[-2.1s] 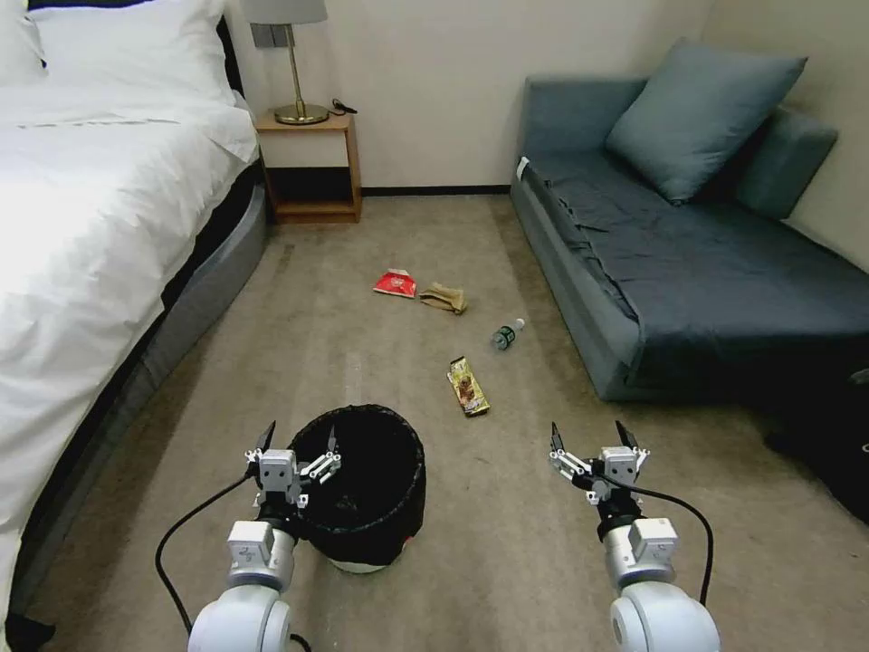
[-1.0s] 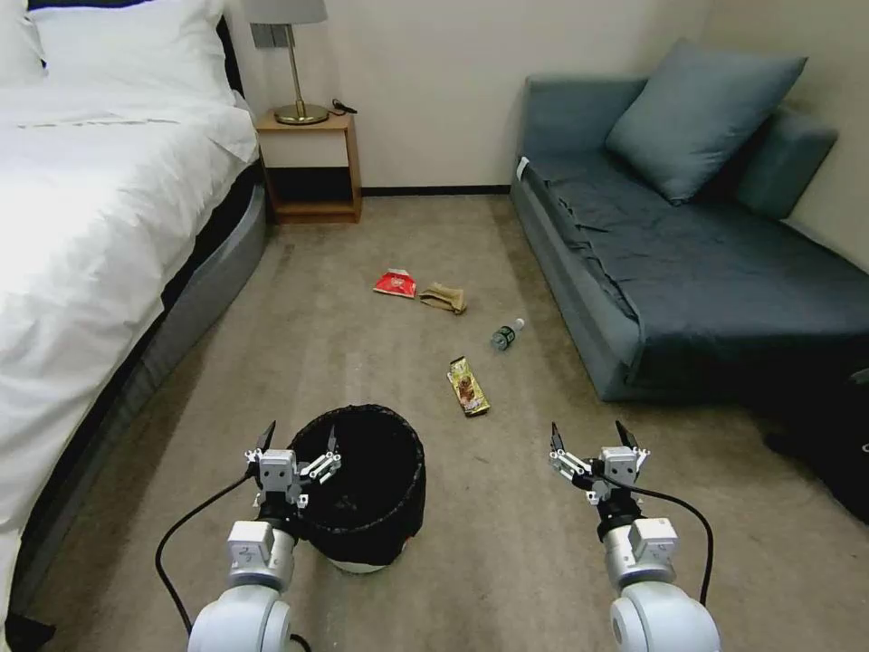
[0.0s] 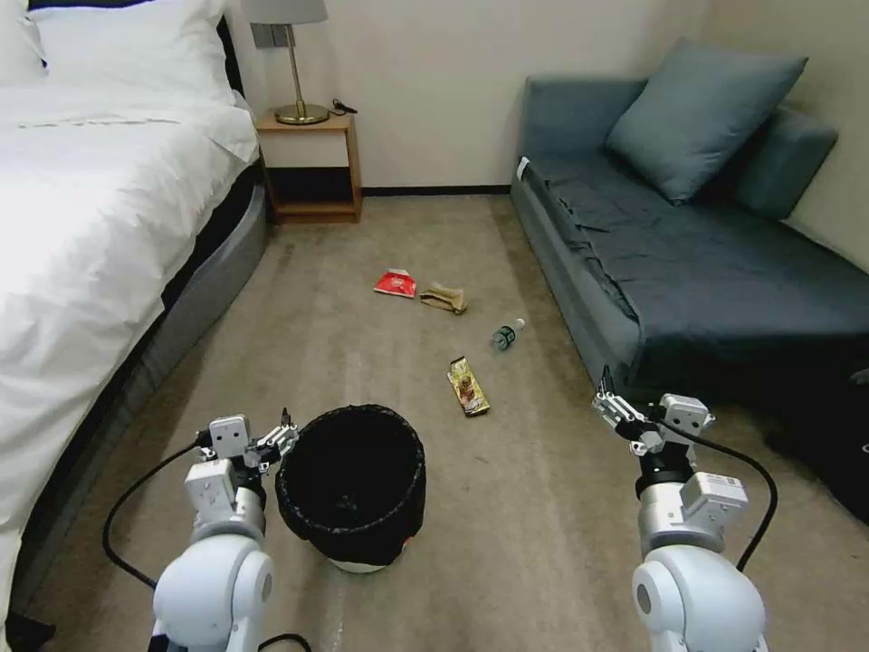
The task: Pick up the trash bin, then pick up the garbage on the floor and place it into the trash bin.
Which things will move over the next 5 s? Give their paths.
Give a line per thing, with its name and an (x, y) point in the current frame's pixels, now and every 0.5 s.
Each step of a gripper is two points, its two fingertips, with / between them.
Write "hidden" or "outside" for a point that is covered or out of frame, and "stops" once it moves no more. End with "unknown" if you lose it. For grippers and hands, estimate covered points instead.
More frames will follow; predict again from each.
trash bin with black liner: (353, 486) (353, 486) (351, 487) (354, 489) (360, 490) (349, 485) (307, 436) (311, 454) stops
yellow snack wrapper: (468, 387) (468, 387) (468, 387) (468, 387) (468, 387) (468, 387) (468, 387) (468, 393) (470, 412) (473, 439) (477, 473)
plastic bottle with green label: (506, 336) (506, 336) (506, 336) (506, 336) (506, 336) (506, 336) (506, 336) (506, 339) (510, 354) (515, 375) (521, 401)
crumpled brown paper bag: (444, 297) (444, 297) (444, 297) (444, 297) (444, 297) (444, 297) (444, 297) (444, 301) (445, 313) (446, 329) (448, 350)
red and white paper packet: (395, 284) (395, 284) (395, 284) (395, 284) (395, 284) (395, 284) (395, 284) (395, 287) (395, 297) (394, 312) (392, 331)
robot's left gripper: (221, 429)/(288, 416) (261, 452)/(318, 440) (270, 483)/(324, 471) (284, 489)/(313, 481) (297, 488)/(301, 487) (285, 470)/(287, 469) (232, 430)/(234, 429) (242, 453)/(244, 452) stops
robot's right gripper: (680, 386)/(608, 372) (683, 382)/(610, 368) (684, 385)/(611, 369) (685, 386)/(613, 370) (688, 384)/(615, 368) (695, 385)/(622, 367) (677, 384)/(605, 367) (633, 393)/(564, 386) (614, 393)/(546, 389) (604, 393)/(539, 390) (601, 393)/(536, 391)

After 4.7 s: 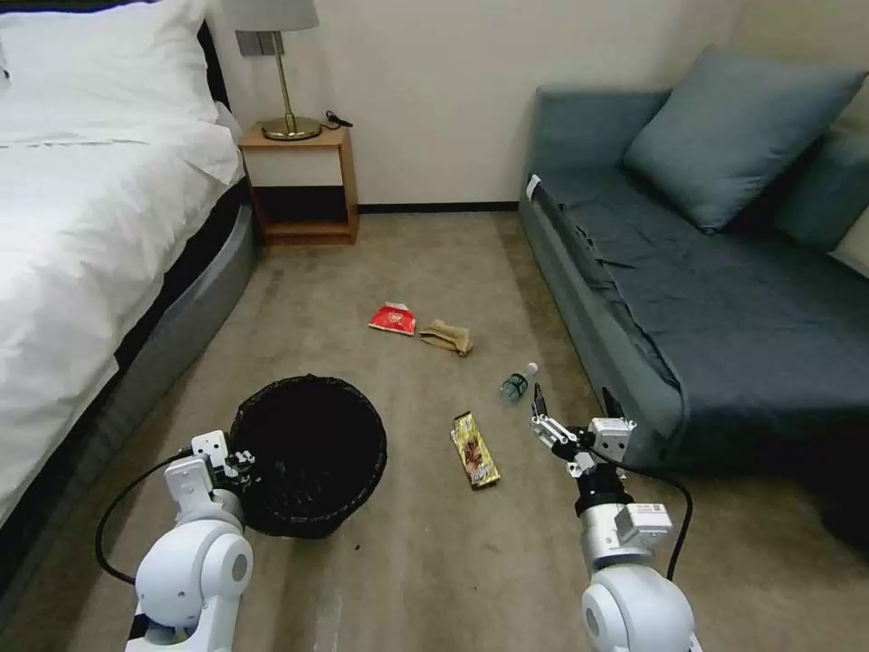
trash bin with black liner: (308, 456) (308, 456) (307, 458) (301, 465) (296, 471) (291, 473) (288, 472) (290, 470) (293, 468) (300, 465) (312, 465)
yellow snack wrapper: (475, 451) (478, 488) (479, 513) (479, 513) (479, 513) (479, 513) (479, 514) (478, 518) (484, 504) (460, 476) (376, 472)
plastic bottle with green label: (517, 384) (523, 412) (528, 431) stops
crumpled brown paper bag: (447, 337) (448, 359) (448, 374) stops
red and white paper packet: (394, 319) (391, 338) (390, 353) stops
robot's left gripper: (237, 449)/(239, 448) (239, 449)/(241, 448) (238, 450)/(239, 450) (234, 455)/(235, 455) (229, 464)/(231, 464) (221, 468)/(223, 467) (218, 466)/(220, 465) (222, 465)/(224, 464) (224, 464)/(226, 463) (239, 461)/(241, 461) (257, 460)/(259, 459)
robot's right gripper: (604, 393)/(538, 390) (600, 393)/(535, 391) (582, 394)/(521, 394) (507, 448)/(461, 452) (517, 505)/(476, 513) (503, 523)/(464, 532) (503, 525)/(470, 534) (492, 532)/(481, 536) (488, 528)/(488, 528) (480, 413)/(480, 413) (348, 440)/(347, 440)

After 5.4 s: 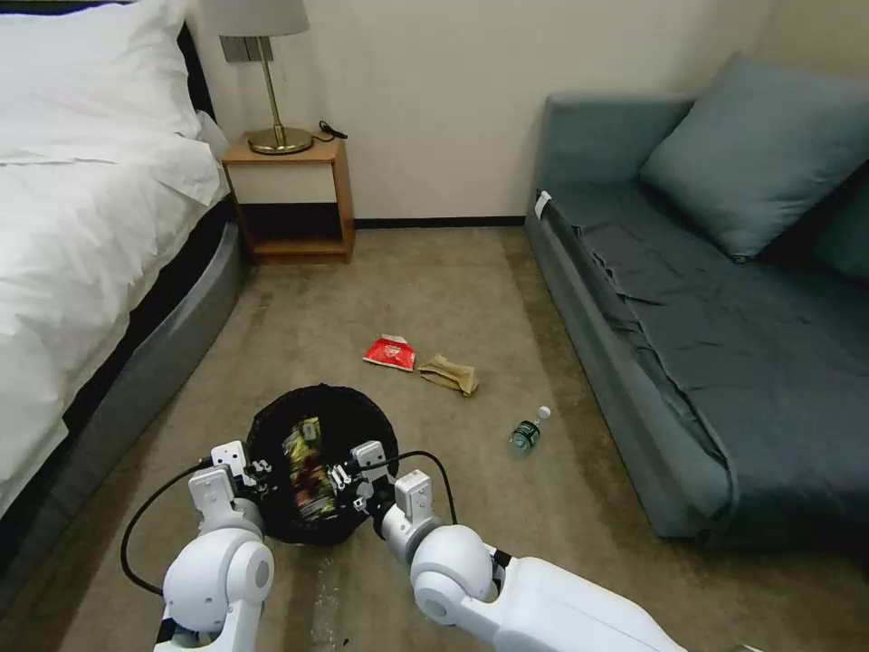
trash bin with black liner: (322, 465) (316, 461) (309, 457) (305, 454) (304, 451) (303, 448) (299, 442) stops
yellow snack wrapper: (310, 470) (302, 472) (294, 474) (289, 474) (289, 471) (288, 467) (286, 462) stops
plastic bottle with green label: (528, 431) (528, 431) (528, 431) (529, 440) (532, 462) (536, 479) hidden hidden hidden (540, 479) (492, 467)
crumpled brown paper bag: (448, 374) (448, 374) (448, 374) (448, 381) (448, 398) (448, 412) stops
red and white paper packet: (390, 353) (390, 353) (390, 353) (389, 359) (387, 373) (386, 386) stops
robot's left gripper: (254, 458)/(255, 458) (250, 455)/(252, 454) (239, 453)/(241, 452) (235, 450)/(237, 449) (235, 449)/(236, 448) (233, 446)/(235, 446) (228, 436)/(229, 435) (227, 441)/(228, 441) stops
robot's right gripper: (339, 449)/(326, 455) (469, 343)/(423, 355) (633, 351)/(553, 350) (618, 372)/(541, 371) (610, 371)/(536, 371) (599, 375)/(530, 374) (571, 415)/(521, 404) (571, 461)/(529, 446) (567, 478)/(526, 465) (559, 484)/(531, 475) (553, 474)/(542, 471)

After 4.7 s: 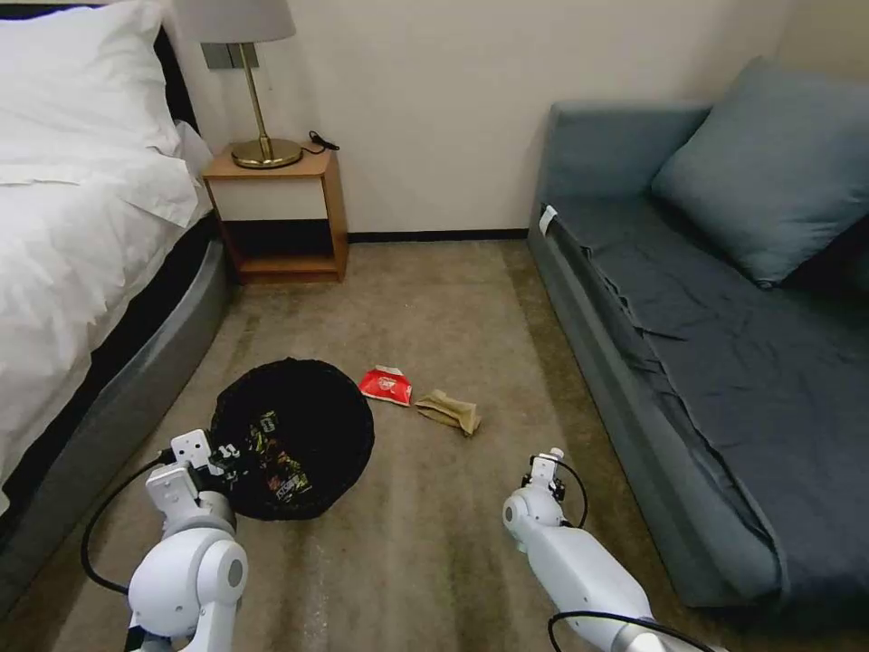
trash bin with black liner: (292, 439) (302, 443) (313, 447) (320, 450) (311, 450) (291, 450) (286, 447) stops
yellow snack wrapper: (277, 459) (284, 461) (292, 463) (295, 465) (283, 465) (262, 467) (258, 464) stops
plastic bottle with green label: (540, 479) (459, 459) (377, 439) (322, 448) (306, 480) (294, 479) (290, 476) stops
crumpled brown paper bag: (448, 412) (448, 412) (448, 412) (448, 412) (448, 412) (448, 415) (449, 432) (450, 449) (452, 471) (454, 500) (455, 505)
red and white paper packet: (386, 386) (386, 386) (386, 386) (386, 386) (386, 386) (385, 389) (384, 403) (382, 418) (381, 437) (379, 462) (379, 467)
robot's left gripper: (221, 440)/(222, 440) (226, 442)/(227, 441) (249, 449)/(251, 449) (250, 448)/(251, 448) (246, 448)/(247, 447) (219, 453)/(220, 452) (214, 445)/(215, 445) (208, 446)/(210, 445) stops
robot's right gripper: (557, 481)/(538, 476) (506, 416)/(495, 413) (333, 407)/(318, 408) (351, 425)/(314, 431) (377, 400)/(318, 406) (600, 331)/(527, 328) (615, 385)/(537, 379) (601, 381)/(526, 377) (591, 377)/(518, 374) (554, 374)/(488, 382) (484, 433)/(450, 471)

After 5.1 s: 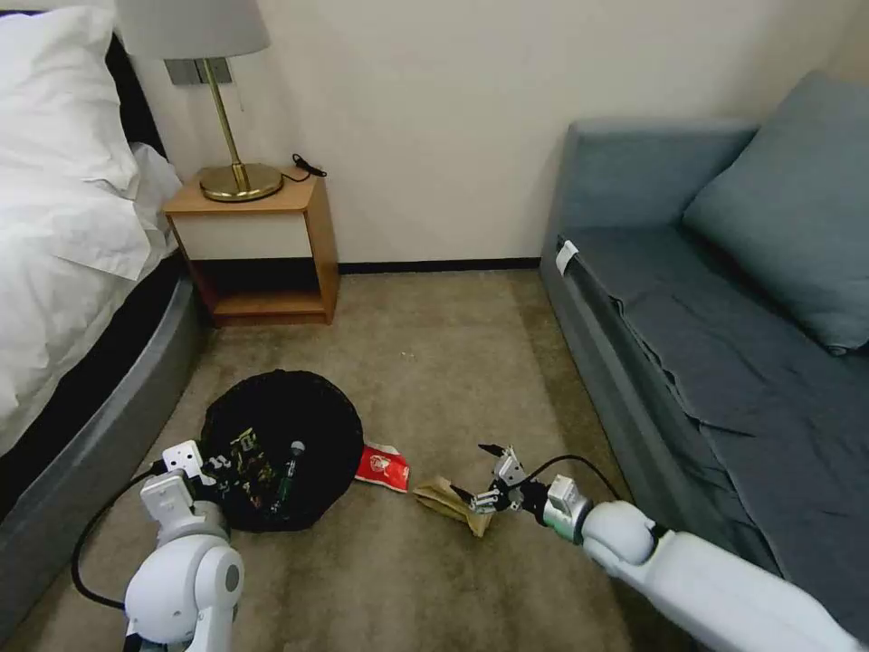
trash bin with black liner: (281, 451) (278, 455) (273, 456) (273, 455) (273, 454) (274, 454) (281, 454) (280, 453) (274, 452) (261, 451) (253, 451)
yellow snack wrapper: (253, 467) (247, 471) (240, 472) (240, 471) (241, 470) (242, 470) (248, 470) (249, 470) (240, 469) (224, 467) (217, 466)
plastic bottle with green label: (287, 478) (284, 484) (278, 484) (277, 482) (277, 482) (278, 482) (286, 481) (286, 481) (281, 479) (271, 476) (266, 475)
crumpled brown paper bag: (455, 505) (455, 505) (456, 504) (455, 501) (455, 466) (448, 403) (318, 379) (281, 406) (275, 473) (256, 490) (249, 491)
robot's left gripper: (210, 453)/(212, 452) (208, 458)/(209, 458) (199, 460)/(201, 459) (201, 458)/(202, 457) (201, 458)/(202, 457) (202, 457)/(204, 457) (210, 457)/(212, 456) (209, 456)/(211, 456) (209, 456)/(210, 456) (185, 454)/(187, 454) (177, 458)/(179, 457)
robot's right gripper: (482, 448)/(454, 488) (491, 477)/(473, 518) (485, 473)/(468, 509) (481, 486)/(472, 507) (480, 490)/(480, 490) (461, 403)/(461, 403) (339, 364)/(339, 365) (304, 426)/(302, 427) (324, 403)/(301, 432) (415, 368)/(386, 408) (406, 414)/(390, 455)

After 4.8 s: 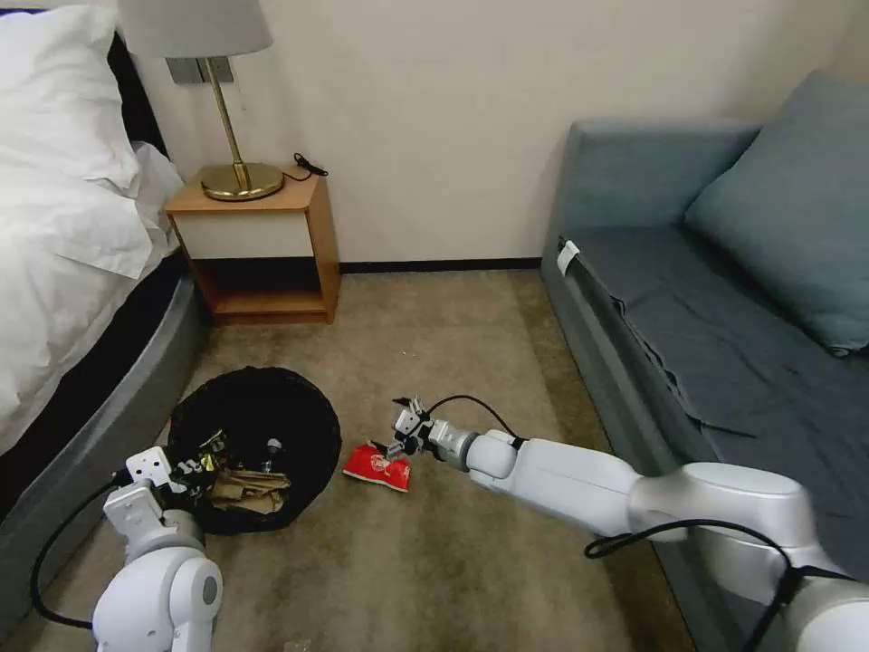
trash bin with black liner: (254, 451) (252, 451) (251, 452) (249, 453) (248, 453) (248, 454) (256, 455) (262, 455) (263, 454) (276, 472) (288, 491)
yellow snack wrapper: (217, 466) (216, 466) (214, 467) (212, 468) (212, 468) (212, 469) (220, 470) (225, 470) (227, 469) (251, 490) (275, 512)
crumpled brown paper bag: (250, 490) (248, 491) (247, 492) (245, 494) (243, 493) (244, 494) (252, 495) (257, 496) (258, 494) (274, 509) (290, 523)
red and white paper packet: (379, 467) (378, 468) (377, 468) (375, 470) (379, 467) (389, 396) (320, 387) (247, 428) (295, 470) (308, 482) (321, 495)
robot's left gripper: (178, 457)/(180, 456) (171, 459)/(173, 459) (174, 460)/(176, 459) (172, 462)/(174, 461) (171, 461)/(172, 460) (170, 461)/(171, 460) (183, 463)/(185, 462) (190, 461)/(191, 460) (190, 460)/(192, 459) (206, 484)/(207, 483) (230, 511)/(232, 509)
robot's right gripper: (396, 404)/(376, 445) (406, 433)/(392, 474) (404, 444)/(391, 483) (394, 462)/(387, 483) (397, 468)/(397, 468) (416, 412)/(416, 413) (381, 333)/(381, 334) (287, 428)/(287, 428) (302, 419)/(288, 446) (319, 361)/(283, 414) (351, 340)/(311, 392)

